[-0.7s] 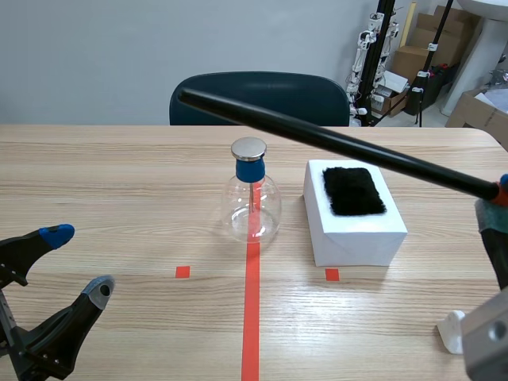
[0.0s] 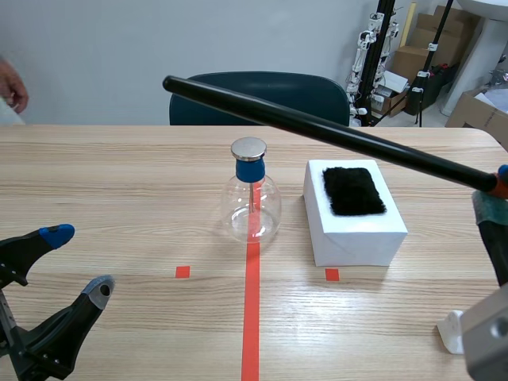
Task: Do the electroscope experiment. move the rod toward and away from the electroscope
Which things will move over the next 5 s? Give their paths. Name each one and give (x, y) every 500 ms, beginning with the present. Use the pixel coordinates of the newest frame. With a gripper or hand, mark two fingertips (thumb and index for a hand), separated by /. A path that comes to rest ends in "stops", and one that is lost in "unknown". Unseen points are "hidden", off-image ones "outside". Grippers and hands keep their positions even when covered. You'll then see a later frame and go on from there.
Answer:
black rod: (341, 137) (412, 63) (458, 8) (408, 34) (367, 64) (339, 99) (342, 94) (366, 62) (364, 85) (336, 194) (334, 202)
hand on the left: outside outside outside outside (93, 81)/(91, 95) (192, 70)/(178, 84) (214, 68)/(200, 80) (196, 66)/(186, 80) (140, 66)/(138, 81) (67, 71)/(69, 84) (34, 81)/(37, 87)
hand on the right: (10, 104)/(17, 112) (59, 98)/(68, 106) (111, 89)/(121, 97) (173, 70)/(181, 79) (230, 59)/(235, 68) (279, 61)/(279, 68) (289, 65)/(291, 71) (291, 66)/(294, 72) (277, 69)/(283, 76) (233, 72)/(241, 79) (174, 82)/(181, 88)
robot's right gripper: (487, 192)/(502, 179) outside outside outside (438, 64)/(441, 54) (409, 84)/(410, 75) (408, 84)/(408, 76) (482, 33)/(489, 20) (498, 136)/outside (466, 228)/(477, 216) (463, 240)/(474, 228)

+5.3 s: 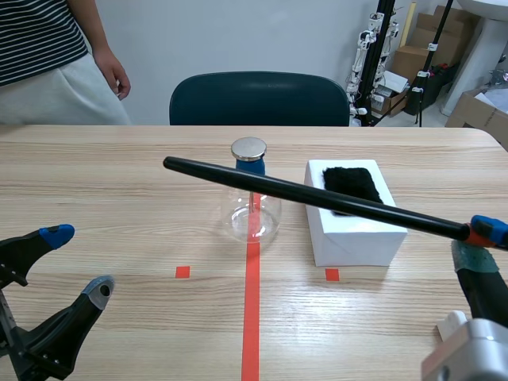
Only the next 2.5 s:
hand on the right: (116, 93)/(120, 98) (90, 110)/(95, 121) outside outside outside outside

